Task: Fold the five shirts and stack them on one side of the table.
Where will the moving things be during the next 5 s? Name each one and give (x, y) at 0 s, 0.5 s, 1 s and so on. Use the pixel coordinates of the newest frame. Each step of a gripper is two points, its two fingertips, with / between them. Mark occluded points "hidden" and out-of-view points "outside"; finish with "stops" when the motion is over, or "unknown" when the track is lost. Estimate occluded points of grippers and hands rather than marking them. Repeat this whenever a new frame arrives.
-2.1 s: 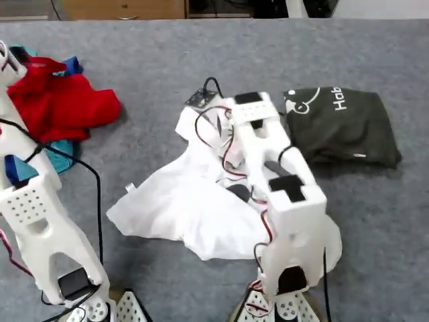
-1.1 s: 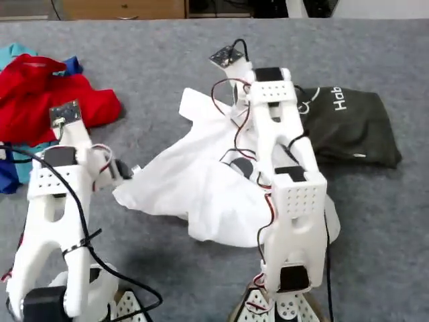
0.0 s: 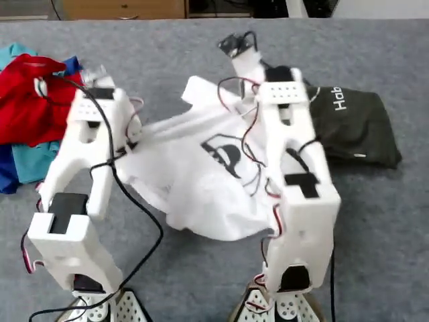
white printed T-shirt: (219, 168) (204, 172) (204, 175) (201, 177) (194, 183) (188, 190) (185, 196) (183, 198) (183, 197) (185, 198) (189, 200)
left gripper: (125, 149)/(130, 148) (94, 136)/(103, 136) (94, 145)/(117, 141) (103, 149)/(128, 143) (116, 172)/(135, 171) (129, 195)/(143, 198) (118, 211)/(132, 222) (85, 204)/(100, 214) (61, 184)/(80, 183) (61, 170)/(78, 166) (62, 154)/(79, 150)
right gripper: (253, 122)/(259, 121) (254, 129)/(272, 124) (242, 157)/(262, 151) (229, 190)/(246, 185) (239, 175)/(251, 171) (249, 161)/(257, 158) (222, 139)/(229, 136) (211, 136)/(223, 133) (224, 141)/(232, 138) (248, 160)/(254, 157) (270, 180)/(277, 177)

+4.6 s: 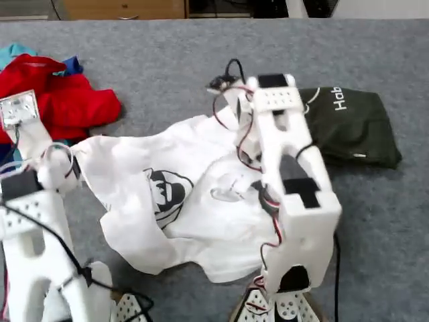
red shirt: (51, 103) (51, 103) (51, 103) (51, 103) (49, 103) (41, 104) (38, 105) (34, 105) stops
turquoise shirt: (35, 119) (35, 119) (35, 119) (35, 119) (35, 120) (33, 120) (28, 119) (24, 118) stops
dark blue shirt: (35, 126) (35, 126) (35, 126) (35, 126) (35, 126) (34, 125) (32, 121) (30, 117) stops
left gripper: (62, 168)/(78, 164) (62, 150)/(79, 146) (78, 137)/(91, 133) (101, 129)/(109, 126) (103, 126)/(109, 124) (83, 113)/(89, 111) (97, 115)/(104, 114) (110, 118)/(118, 117) (114, 173)/(122, 172) (95, 208)/(103, 208) (87, 184)/(95, 183)
right gripper: (253, 164)/(259, 162) (274, 184)/(281, 181) (283, 191)/(290, 189) stops

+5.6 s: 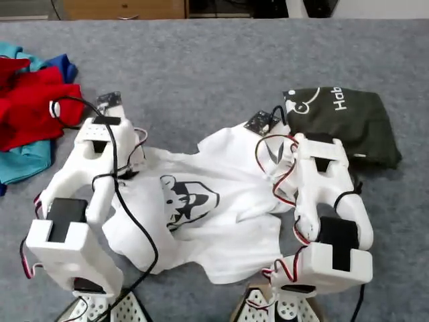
left gripper: (118, 178)/(125, 178) (109, 205)/(117, 206) (94, 178)/(106, 178) (84, 165)/(101, 164) (79, 162)/(100, 159) (83, 167)/(105, 162) (89, 169)/(105, 165) (93, 164)/(100, 162) (93, 155)/(98, 153) (93, 144)/(98, 142) (92, 140)/(98, 138)
right gripper: (284, 192)/(292, 189) (284, 192)/(292, 189) (284, 192)/(292, 189) (284, 192)/(292, 189) (284, 192)/(292, 189) (284, 192)/(292, 189) (284, 192)/(292, 189) (284, 192)/(292, 189) (276, 175)/(288, 170) (266, 153)/(283, 146) (255, 140)/(275, 133)

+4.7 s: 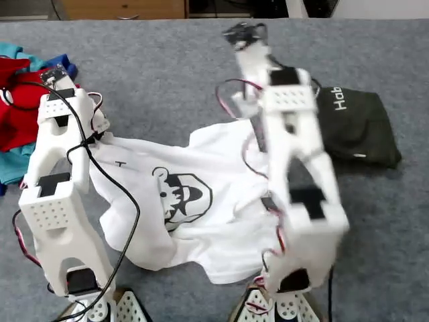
white printed T-shirt: (190, 201) (190, 201) (190, 201) (190, 201) (190, 201) (190, 201) (190, 201) (190, 174) (199, 114) (217, 114) (235, 125)
left gripper: (92, 140)/(98, 138) (92, 140)/(98, 138) (92, 140)/(98, 138) (92, 140)/(98, 138) (92, 140)/(98, 138) (92, 140)/(98, 138) (92, 140)/(98, 138) (86, 106)/(93, 104) (49, 49)/(57, 46) (27, 48)/(35, 45) (19, 90)/(28, 85)
right gripper: (261, 144)/(282, 136) (250, 138)/(271, 131) (239, 131)/(260, 126) (237, 131)/(257, 127) (244, 131)/(260, 127) (243, 131)/(254, 128) (243, 131)/(250, 129) (259, 84)/(266, 82) (312, 16)/(321, 14) (388, 3)/(401, 6) (424, 60)/(427, 65)

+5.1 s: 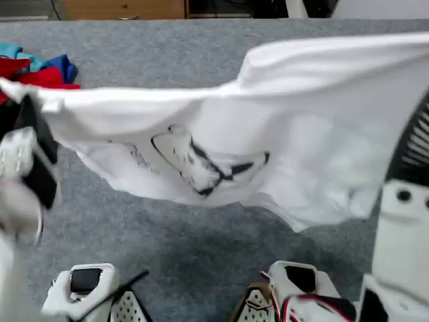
white printed T-shirt: (238, 127) (245, 215) (214, 155) (188, 119) (189, 127) (191, 139) (193, 148) (192, 153) (192, 159) stops
left gripper: (17, 99)/(27, 95) (10, 195)/(19, 187) (44, 143)/(53, 138) (55, 59)/(63, 56) (66, 74)/(74, 72) (80, 111)/(88, 110) (90, 143)/(97, 141) (96, 160)/(104, 159) (102, 177)/(110, 177) (105, 188)/(113, 187) (106, 194)/(114, 193)
right gripper: (428, 74)/(428, 79) (428, 171)/(428, 176) (349, 1)/(364, 1) (269, 10)/(277, 8) (267, 29)/(274, 27) (263, 49)/(270, 47) (264, 77)/(271, 74) (270, 110)/(277, 107) (275, 142)/(283, 140) (278, 164)/(285, 161) (279, 178)/(286, 175)

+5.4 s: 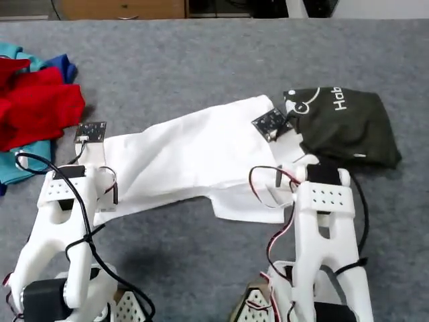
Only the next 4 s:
left gripper: (107, 199)/(115, 198) (107, 199)/(114, 199) (106, 206)/(117, 206) (101, 204)/(116, 202) (81, 177)/(101, 173) (68, 154)/(87, 147) (76, 158)/(94, 148) (70, 156)/(79, 149) (68, 144)/(82, 134)
right gripper: (280, 189)/(287, 187) (280, 191)/(288, 188) (278, 200)/(286, 197) (278, 205)/(291, 201) (282, 184)/(301, 177) (276, 142)/(296, 136) (254, 116)/(275, 111) (257, 115)/(272, 111) (258, 107)/(268, 104)

